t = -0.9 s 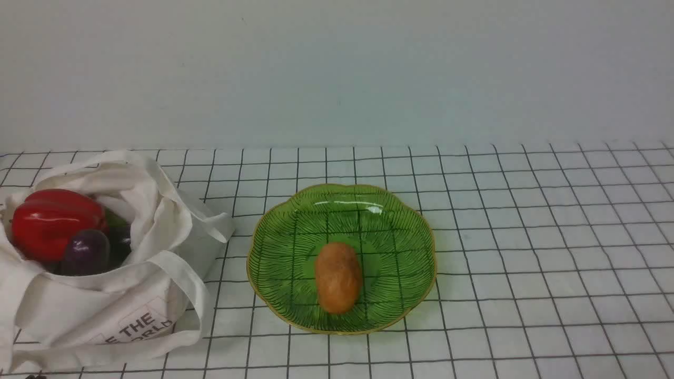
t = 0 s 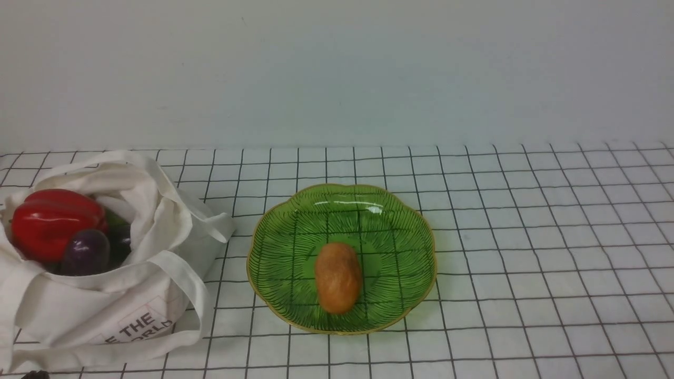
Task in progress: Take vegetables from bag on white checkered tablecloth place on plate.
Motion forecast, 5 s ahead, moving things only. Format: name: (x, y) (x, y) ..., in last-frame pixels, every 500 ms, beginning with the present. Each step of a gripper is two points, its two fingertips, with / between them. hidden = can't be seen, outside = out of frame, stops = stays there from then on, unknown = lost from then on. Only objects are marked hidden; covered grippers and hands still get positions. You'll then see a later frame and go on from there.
purple eggplant: (85, 260) (85, 260) (85, 260) (85, 260) (85, 260) (85, 261) (80, 255) (98, 208) (184, 165) (265, 180) (294, 205)
robot's left gripper: outside (7, 321)/(7, 321) outside (54, 248)/(54, 248) (58, 232)/(102, 244) (78, 241)/(114, 251) (55, 214)/(93, 224) (62, 172)/(102, 175) (95, 106)/(132, 99) (247, 151)/(275, 158) (271, 177)/(295, 177)

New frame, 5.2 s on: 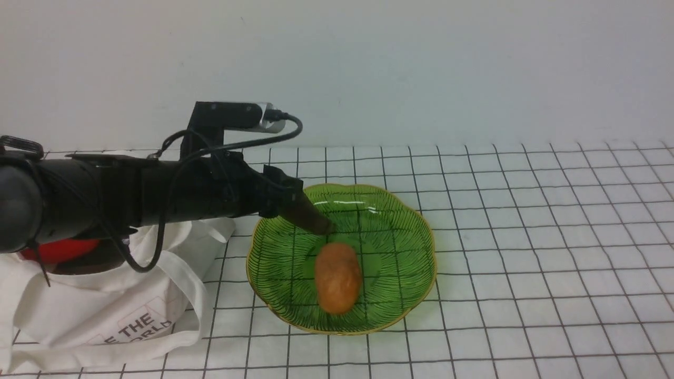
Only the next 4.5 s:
purple eggplant: (299, 211) (315, 245) (320, 248) (324, 250) stops
orange-brown potato: (338, 278) (378, 294) (374, 284) (370, 275) stops
robot's left gripper: (274, 185)/(298, 188) (266, 179)/(307, 192) (212, 89)/(213, 89) (51, 172)/(51, 172) outside outside outside stops

